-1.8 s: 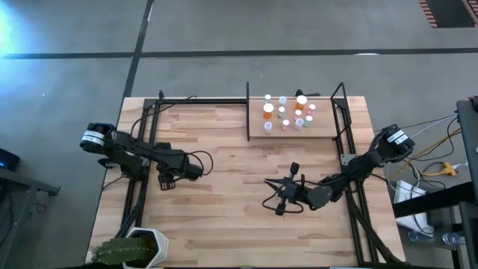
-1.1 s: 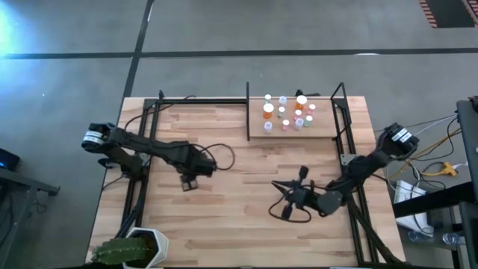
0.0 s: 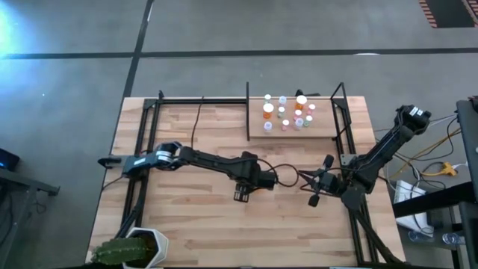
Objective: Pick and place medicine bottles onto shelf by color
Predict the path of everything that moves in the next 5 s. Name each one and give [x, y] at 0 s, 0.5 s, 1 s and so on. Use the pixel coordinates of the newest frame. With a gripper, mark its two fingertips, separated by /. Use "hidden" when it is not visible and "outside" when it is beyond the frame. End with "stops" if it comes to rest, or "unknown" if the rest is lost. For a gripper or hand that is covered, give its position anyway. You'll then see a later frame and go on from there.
orange pill bottle with white cap: [257, 185] hidden hidden hidden hidden hidden hidden [233, 182] stops
robot's left gripper: [247, 173]/[246, 182] [243, 168]/[240, 176] [239, 166]/[236, 174] [237, 172]/[232, 179] [233, 173]/[227, 179] [234, 174]/[227, 182] [232, 171]/[225, 181] [226, 178]/[226, 192] [207, 168]/[207, 182] stops
robot's right gripper: [298, 172]/[298, 172] [298, 172]/[298, 172] [298, 173]/[298, 172] [294, 185]/[294, 185] [286, 195]/[286, 195] [285, 196]/[285, 196] [285, 196]/[286, 190] [263, 194]/[269, 178] [236, 191]/[242, 175] [230, 185]/[235, 171] [231, 184]/[233, 175]

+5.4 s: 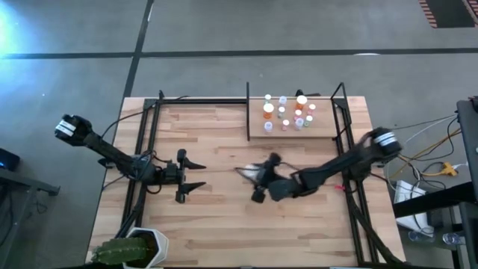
orange pill bottle with white cap: [251, 173] [299, 146] [313, 131] [312, 130] [312, 128] [314, 126] [314, 126] hidden [314, 126] stops
robot's left gripper: [206, 168]/[206, 182] [206, 168]/[206, 182] [206, 168]/[206, 182] [206, 168]/[206, 182] [206, 168]/[206, 182] [206, 168]/[206, 182] [206, 168]/[206, 182] [207, 167]/[208, 178] [213, 170]/[213, 170] [206, 156]/[206, 156] [194, 144]/[194, 144]
robot's right gripper: [243, 175]/[248, 165] [293, 149]/[301, 142] [309, 130]/[318, 126] [309, 128]/[318, 125] [308, 126]/[317, 124] [309, 124]/[320, 122] [305, 123]/[319, 119] [307, 124]/[317, 119] [283, 151]/[283, 151] [291, 159]/[291, 158] [304, 141]/[304, 141]

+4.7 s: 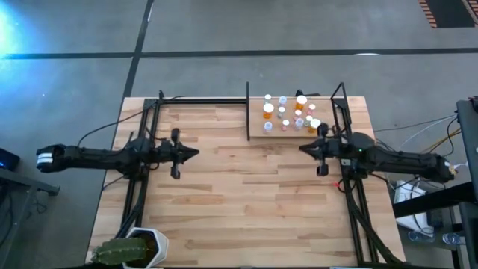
robot's left gripper: [200, 152]/[200, 152] [191, 145]/[191, 145] [189, 141]/[189, 141] [189, 140]/[189, 140] [190, 141]/[190, 141] stops
robot's right gripper: [297, 149]/[297, 149] [302, 144]/[302, 144] [306, 135]/[306, 134] stops

